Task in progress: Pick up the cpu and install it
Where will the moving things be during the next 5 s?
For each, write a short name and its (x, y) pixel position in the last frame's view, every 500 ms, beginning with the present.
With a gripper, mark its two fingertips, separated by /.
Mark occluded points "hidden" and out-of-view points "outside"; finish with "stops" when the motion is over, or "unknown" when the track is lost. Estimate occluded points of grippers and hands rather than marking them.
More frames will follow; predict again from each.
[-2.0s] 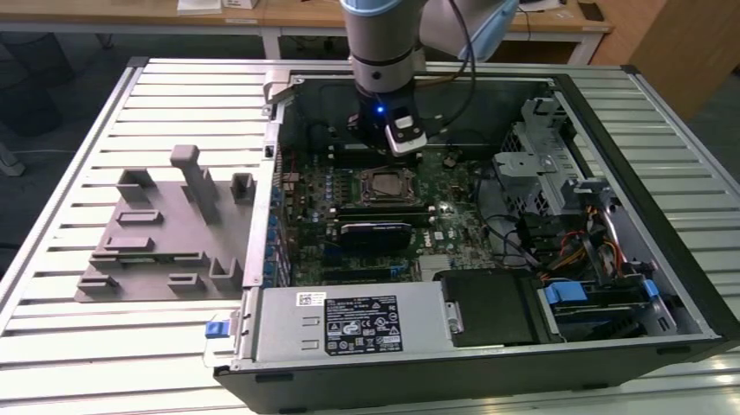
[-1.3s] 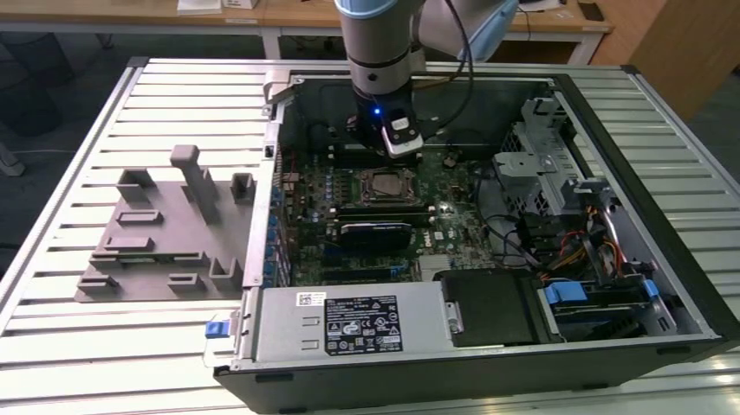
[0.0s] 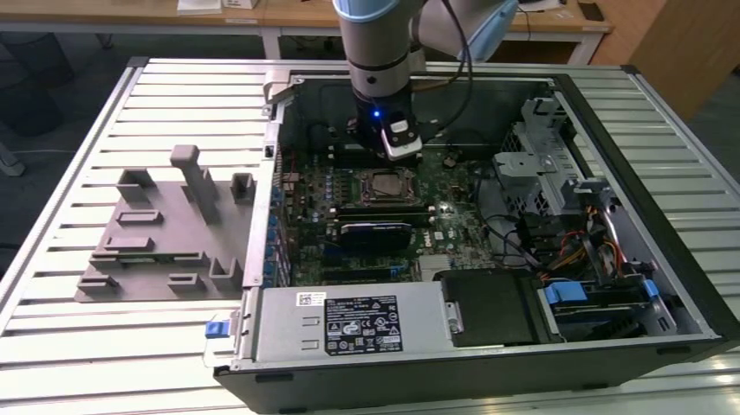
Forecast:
gripper: (390, 170)/(390, 170) (390, 171)/(390, 171) (390, 170)/(389, 170) (390, 166)/(390, 166) (392, 162)/(392, 162) (392, 162)/(392, 162) (390, 165)/(389, 165) (387, 171)/(387, 171) (386, 179)/(386, 179) stops

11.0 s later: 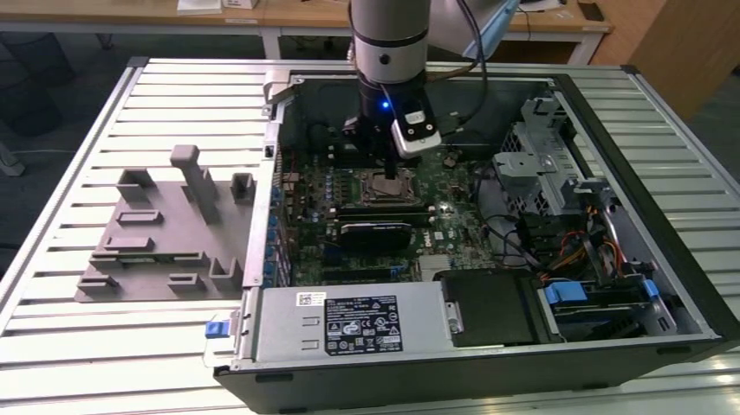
gripper: (390, 180)/(390, 180) (391, 184)/(390, 184) (391, 187)/(391, 187) (392, 190)/(391, 190) (392, 193)/(392, 193) (392, 195)/(391, 195) (389, 197)/(388, 197) (386, 198)/(386, 198) (384, 200)/(384, 199) (381, 201)/(381, 201) (379, 202)/(379, 202)

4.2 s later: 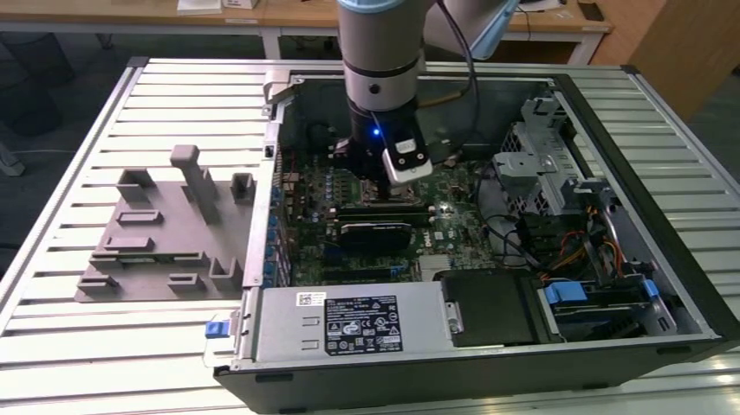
gripper: (383, 200)/(383, 200) (380, 201)/(380, 201) (379, 203)/(378, 203) (378, 203)/(378, 203) (378, 204)/(377, 204) (377, 205)/(377, 205) (377, 205)/(377, 205) (376, 206)/(376, 206) (374, 207)/(373, 207) stops

